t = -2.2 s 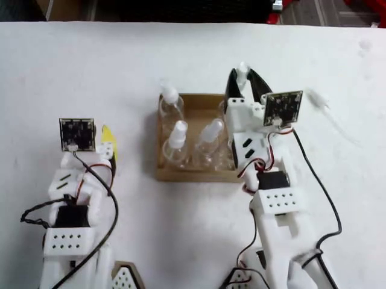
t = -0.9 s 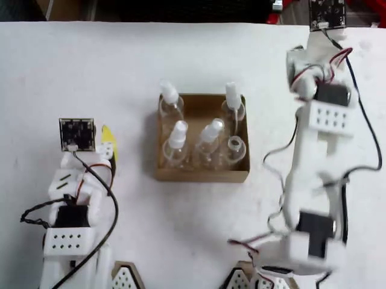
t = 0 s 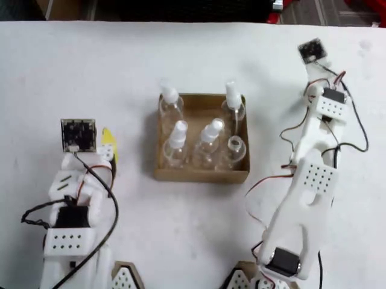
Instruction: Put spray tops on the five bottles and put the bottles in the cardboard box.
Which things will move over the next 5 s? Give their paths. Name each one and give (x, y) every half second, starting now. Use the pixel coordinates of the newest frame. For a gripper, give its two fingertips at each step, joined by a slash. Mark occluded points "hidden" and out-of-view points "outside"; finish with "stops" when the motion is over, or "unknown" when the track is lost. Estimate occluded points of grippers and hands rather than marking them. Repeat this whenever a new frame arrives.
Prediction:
white spray top with tube: hidden hidden hidden (337, 13) (330, 35) (318, 64) (302, 65) (286, 65) (271, 67) (262, 75) (254, 85)
right gripper: (313, 101)/(329, 93) (312, 102)/(324, 96) (314, 77)/(326, 72) (323, 31)/(338, 29) (320, 25)/(339, 26) (307, 47)/(327, 51) (292, 47)/(310, 50) (278, 46)/(294, 48) (265, 47)/(279, 49) (255, 56)/(269, 57) (247, 66)/(260, 66)

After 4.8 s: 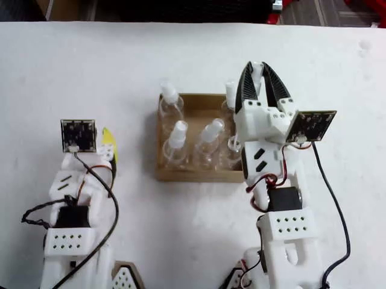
white spray top with tube: (256, 79) (250, 93) (244, 106) (240, 118) hidden (236, 137) stops
left gripper: (89, 127)/(105, 127) (89, 127)/(105, 127) (89, 127)/(105, 127) (89, 127)/(105, 127) (89, 127)/(105, 127) (88, 125)/(103, 124) (81, 114)/(93, 113) (72, 131)/(83, 130) (87, 168)/(99, 168) (90, 188)/(103, 189) (90, 191)/(103, 193)
right gripper: (250, 61)/(263, 61) (243, 75)/(256, 73) (237, 89)/(248, 86) (232, 101)/(246, 96) (239, 98)/(258, 95) (261, 101)/(272, 99) (270, 121)/(276, 121) (284, 138)/(289, 138) (294, 167)/(299, 166) (287, 181)/(291, 181) (270, 198)/(274, 197)

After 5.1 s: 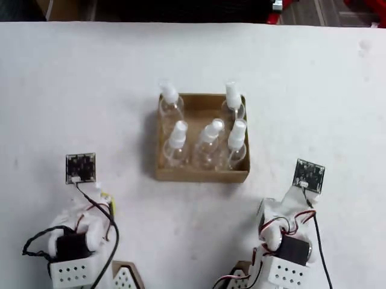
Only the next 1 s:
right gripper: (266, 201)/(270, 200) (260, 201)/(265, 200) (255, 200)/(259, 199)

